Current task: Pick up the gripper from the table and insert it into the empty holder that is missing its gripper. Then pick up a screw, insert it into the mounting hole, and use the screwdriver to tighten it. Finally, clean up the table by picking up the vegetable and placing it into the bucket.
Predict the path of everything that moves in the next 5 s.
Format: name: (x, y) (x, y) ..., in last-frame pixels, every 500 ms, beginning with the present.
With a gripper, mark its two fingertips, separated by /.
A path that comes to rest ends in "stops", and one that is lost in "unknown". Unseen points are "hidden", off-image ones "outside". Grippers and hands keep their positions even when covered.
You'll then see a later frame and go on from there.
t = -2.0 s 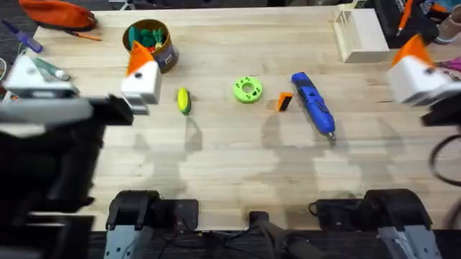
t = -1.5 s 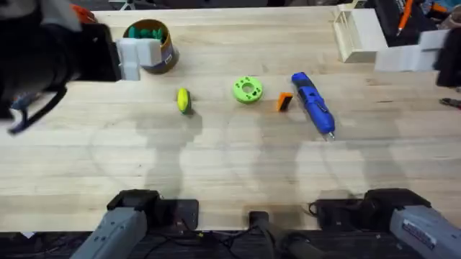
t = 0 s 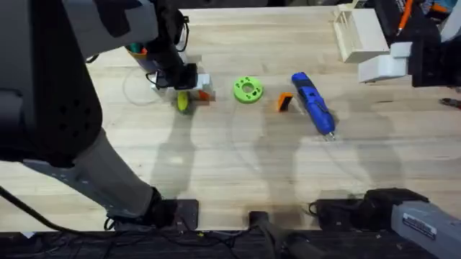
robot's left gripper: (181, 100)/(204, 97) (198, 97)/(198, 97) (185, 52)/(185, 52) (154, 34)/(182, 30) (109, 53)/(160, 45) (74, 64)/(135, 53) (66, 61)/(130, 54) (103, 47)/(157, 47) (168, 74)/(208, 94) (225, 117)/(244, 154) (239, 139)/(246, 186)

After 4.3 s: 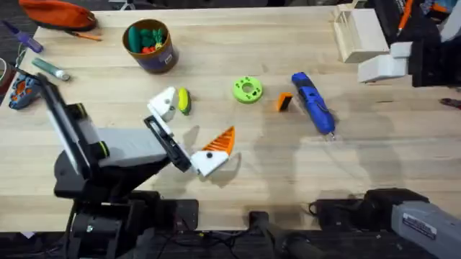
robot's left gripper: (206, 94)/(235, 126) (237, 135)/(246, 181) (237, 134)/(246, 180) (221, 111)/(242, 146) stops
robot's right gripper: (368, 75)/(417, 74) (368, 75)/(417, 74) (368, 75)/(417, 74) (368, 75)/(417, 74) (368, 75)/(417, 74) (368, 75)/(417, 74) (355, 80)/(403, 84) (301, 75)/(345, 81) (278, 89)/(315, 94) (272, 97)/(304, 101) (274, 98)/(296, 101)

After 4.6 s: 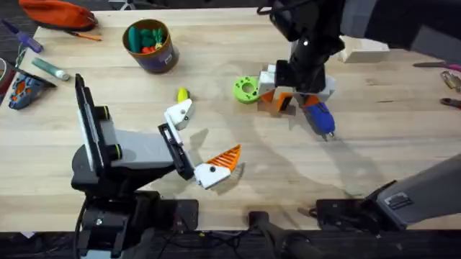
orange gripper finger with black pad: (285, 101) (284, 101) (284, 101) (283, 101) (281, 94) (281, 82) (246, 70) (234, 79) (237, 91) (240, 102) (237, 107)
robot's right gripper: (272, 99)/(303, 102) (276, 98)/(294, 101) (280, 99)/(290, 100) (281, 98)/(290, 98) (286, 98)/(286, 98) (284, 80)/(284, 80) (253, 70)/(253, 70) (246, 79)/(246, 79) (251, 88)/(251, 88) (251, 101)/(251, 101) (250, 105)/(250, 105)

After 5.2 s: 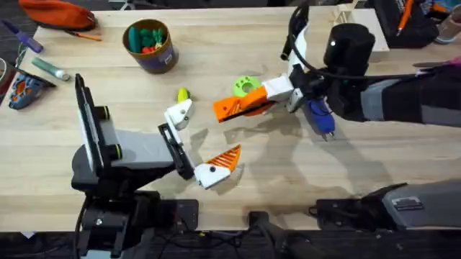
orange gripper finger with black pad: (232, 108) (221, 114) (216, 112) (212, 112) (211, 112) (210, 112) (207, 113) (206, 113) (205, 113) stops
robot's right gripper: (243, 106)/(243, 106) (233, 111)/(233, 111) (226, 107)/(226, 107) (224, 109)/(224, 109) (221, 109)/(221, 109) (222, 109)/(222, 109) (219, 111)/(219, 111) (217, 112)/(217, 112) stops

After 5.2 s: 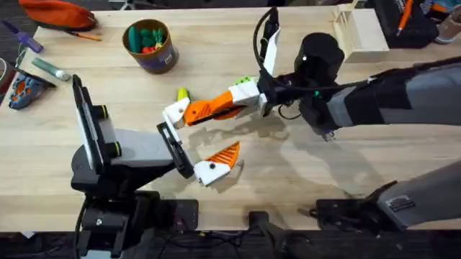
orange gripper finger with black pad: (201, 112) (200, 112) (198, 112) (197, 112) (195, 111) (192, 111) stops
robot's right gripper: (213, 110)/(213, 110) (211, 109)/(211, 109) (209, 109)/(209, 109) (209, 109)/(209, 109) (207, 108)/(207, 108) (202, 106)/(202, 106) (198, 106)/(198, 106) stops

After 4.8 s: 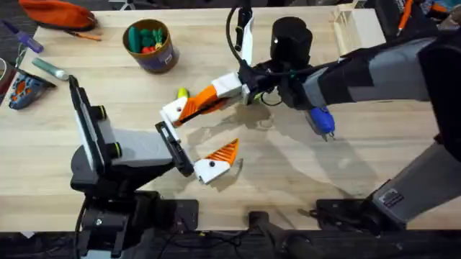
robot's right gripper: (198, 105)/(198, 105) (197, 105)/(197, 105) (196, 104)/(196, 104) (196, 104)/(196, 104) (196, 104)/(196, 104) (195, 104)/(195, 104) (195, 103)/(195, 103) (188, 95)/(195, 108) (205, 76)/(211, 93) (234, 47)/(244, 67) (278, 41)/(311, 42)

